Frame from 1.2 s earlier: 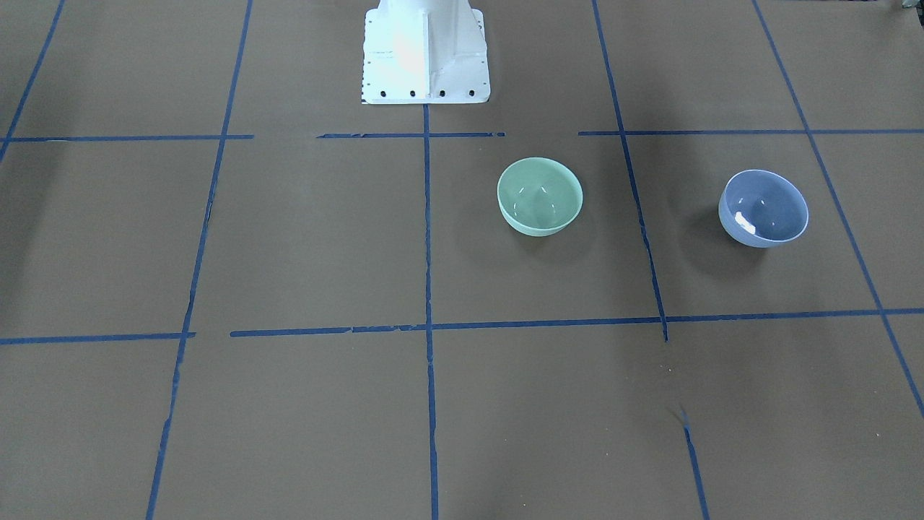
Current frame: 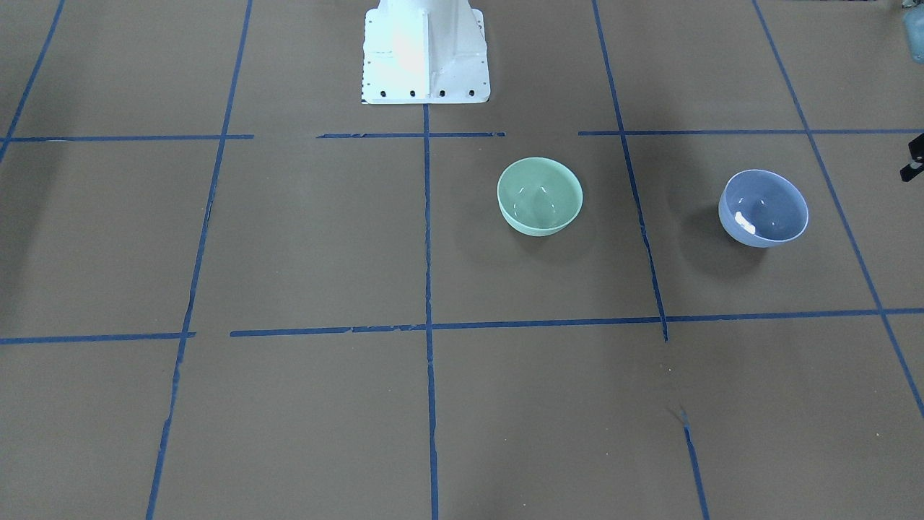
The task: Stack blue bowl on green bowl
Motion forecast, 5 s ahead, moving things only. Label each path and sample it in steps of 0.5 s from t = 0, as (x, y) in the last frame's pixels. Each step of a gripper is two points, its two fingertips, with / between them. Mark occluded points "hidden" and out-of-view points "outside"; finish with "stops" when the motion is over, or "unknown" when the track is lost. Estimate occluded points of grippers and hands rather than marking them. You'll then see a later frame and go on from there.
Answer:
blue bowl: (764, 208) (764, 208) (764, 213) (755, 217) (713, 196) (671, 175) (607, 172) (550, 172) (545, 182) (542, 189) (541, 191)
black robot gripper: (904, 179)/(923, 183) (837, 207)/(868, 211) (796, 226)/(825, 229) (793, 220)/(800, 222) (752, 194)/(760, 197) (711, 169)/(718, 172) (645, 164)/(652, 167) (586, 161)/(591, 164) (581, 172)/(587, 174) (574, 178)/(592, 177) (567, 179)/(602, 173)

